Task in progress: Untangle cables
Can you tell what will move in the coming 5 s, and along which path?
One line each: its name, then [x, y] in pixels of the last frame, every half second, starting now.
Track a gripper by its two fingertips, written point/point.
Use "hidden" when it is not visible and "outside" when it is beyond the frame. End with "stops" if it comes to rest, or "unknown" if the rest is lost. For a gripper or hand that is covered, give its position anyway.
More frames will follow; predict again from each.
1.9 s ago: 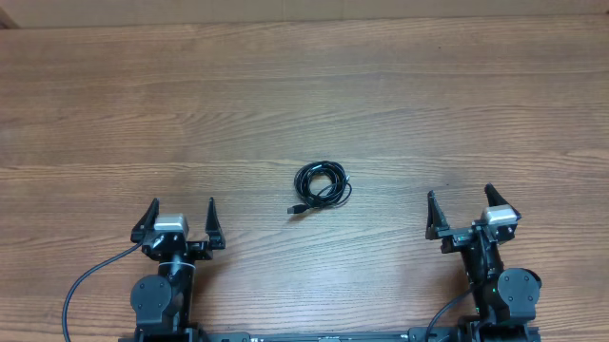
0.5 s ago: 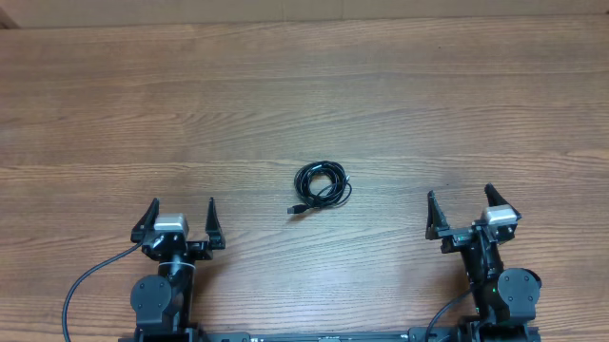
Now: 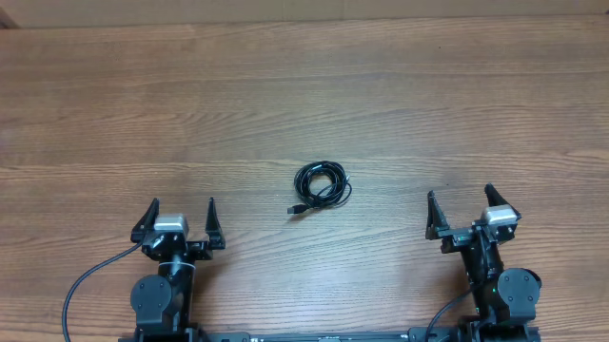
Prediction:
robot's left gripper: [158, 202]/[210, 200] [158, 202]/[210, 200] [158, 202]/[210, 200] [158, 202]/[210, 200] [158, 202]/[210, 200] [189, 185]/[235, 205] [175, 176]/[225, 181] [218, 152]/[262, 148] [250, 159]/[295, 152] [278, 179]/[317, 174] [290, 171]/[329, 170]

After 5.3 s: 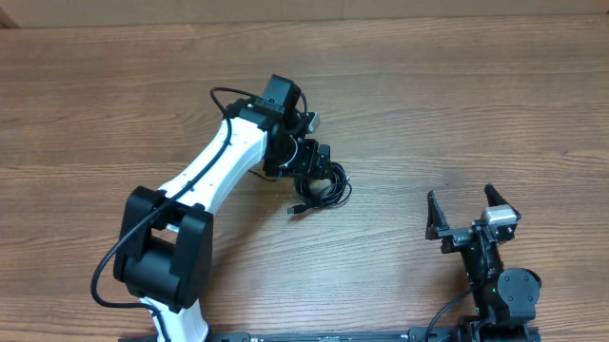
long black USB cable: [321, 185] [319, 183] [317, 181] [304, 154] [271, 150] [249, 169] [245, 187] stops
thin black cable: [324, 184] [322, 182] [321, 181] [309, 151] [275, 146] [252, 165] [246, 184] stops
robot's left gripper: [296, 173]/[329, 174] [296, 178]/[310, 179] [306, 176]/[306, 176] [304, 137]/[304, 137] [270, 121]/[271, 121] [263, 130]/[279, 128] [264, 131]/[285, 129] [274, 132]/[300, 132] [271, 132]/[305, 133] [269, 130]/[308, 131] [265, 137]/[306, 137]

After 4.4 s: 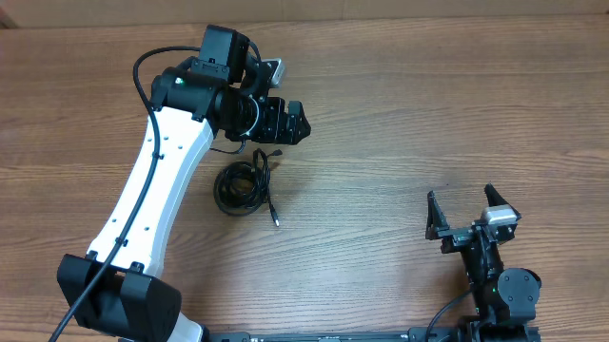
long black USB cable: [245, 187] [245, 187] [245, 187] [245, 187] [245, 188] [250, 176] [260, 142] [261, 148] [260, 163] [258, 176] [256, 177]
thin black cable: [246, 184] [246, 184] [246, 184] [246, 184] [247, 185] [252, 173] [262, 140] [266, 146] [267, 161] [268, 174] [265, 174]
robot's left gripper: [269, 130]/[308, 131] [266, 137]/[306, 137] [264, 136]/[306, 136] [243, 151]/[279, 147] [252, 183]/[275, 180] [264, 147]/[264, 147] [255, 110]/[256, 110] [245, 124]/[245, 124] [259, 133]/[266, 133] [233, 133]/[286, 131] [230, 119]/[282, 115]
robot's right gripper: [433, 195]/[485, 187] [433, 195]/[485, 187] [433, 195]/[485, 187] [433, 195]/[485, 187] [433, 195]/[484, 187] [433, 195]/[485, 187] [433, 195]/[485, 187] [433, 195]/[485, 187] [433, 195]/[485, 187] [433, 195]/[485, 186] [407, 214]/[449, 184]

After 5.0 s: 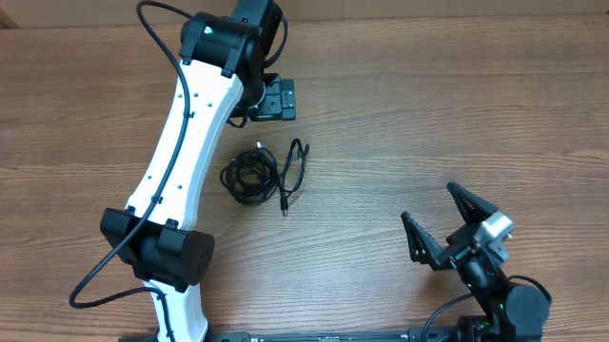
long black USB cable: [256, 177] [256, 177] [256, 177] [256, 177] [256, 177] [256, 177] [256, 177] [256, 177] [256, 177] [258, 177] [275, 156]
thin black cable: [265, 174] [265, 174] [265, 174] [265, 174] [265, 174] [265, 174] [265, 174] [265, 174] [265, 174] [267, 173] [281, 149]
robot's left gripper: [230, 119]/[282, 115] [242, 127]/[292, 121] [171, 134]/[216, 108] [177, 132]/[225, 112] [165, 173]/[217, 152] [175, 193]/[224, 173] [182, 180]/[228, 158] [182, 179]/[228, 157] [182, 179]/[228, 157] [182, 179]/[228, 157] [191, 177]/[236, 156]
robot's right gripper: [407, 214]/[449, 184] [417, 217]/[463, 180] [393, 186]/[418, 151] [374, 145]/[405, 149] [341, 138]/[384, 140] [323, 150]/[354, 157] [313, 158]/[331, 163] [300, 170]/[314, 171] [305, 165]/[316, 165] [304, 168]/[304, 168] [295, 135]/[295, 135]

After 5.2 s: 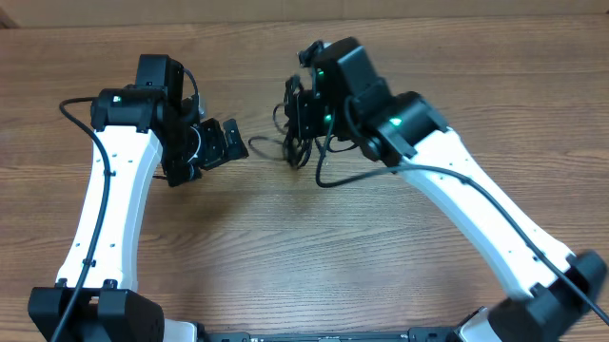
long black USB cable: [291, 134] [265, 140] [283, 142] [320, 137] [311, 137] [309, 137] [307, 137] [305, 137] [316, 126] [319, 123] [303, 134]
thin black cable: [294, 124] [272, 129] [287, 129] [327, 124] [324, 123] [320, 123] [317, 123] [315, 122] [335, 114] [359, 110] [349, 133]
robot's left gripper: [203, 174]/[247, 153] [226, 154]/[271, 143] [240, 127]/[252, 123] [210, 134]/[211, 133] [236, 148]/[272, 121] [253, 138]/[274, 104] [270, 133]/[284, 101] [271, 131]/[282, 103] [274, 121]/[274, 121] [210, 151]/[210, 151] [160, 175]/[160, 175]
robot's right gripper: [291, 111]/[291, 111] [278, 102]/[278, 102] [283, 105]/[283, 105] [327, 96]/[327, 96] [327, 88]/[327, 88] [323, 90]/[323, 90] [322, 91]/[322, 91] [320, 88]/[320, 88] [343, 88]/[343, 88] [430, 86]/[430, 86] [436, 92]/[439, 93]

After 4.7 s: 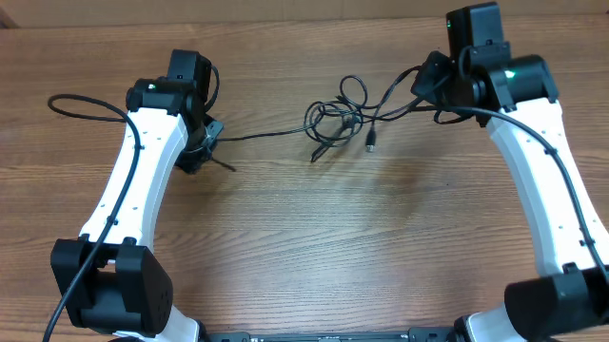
long black USB cable: [316, 124] [295, 140] [274, 156] [265, 169] [265, 171] [265, 171] [264, 169] [276, 148] [264, 161] [258, 172] [270, 180]
thin black cable: [365, 111] [339, 148] [312, 185] [306, 193] stops
robot's left gripper: [194, 157]/[195, 157] [162, 168]/[162, 168] [208, 153]/[248, 132] [214, 152]/[256, 133] [215, 152]/[256, 133] [215, 152]/[256, 132] [215, 152]/[256, 132] [224, 147]/[266, 132] [226, 146]/[269, 132] [216, 151]/[259, 137] [224, 155]/[267, 141]
robot's right gripper: [428, 89]/[429, 89] [420, 92]/[429, 97] [352, 105]/[382, 115] [319, 144]/[346, 151] [305, 177]/[328, 184] [292, 185]/[310, 191] [303, 176]/[303, 176] [284, 108]/[284, 108] [277, 118]/[277, 118] [258, 132]/[264, 132] [273, 138]/[316, 144]

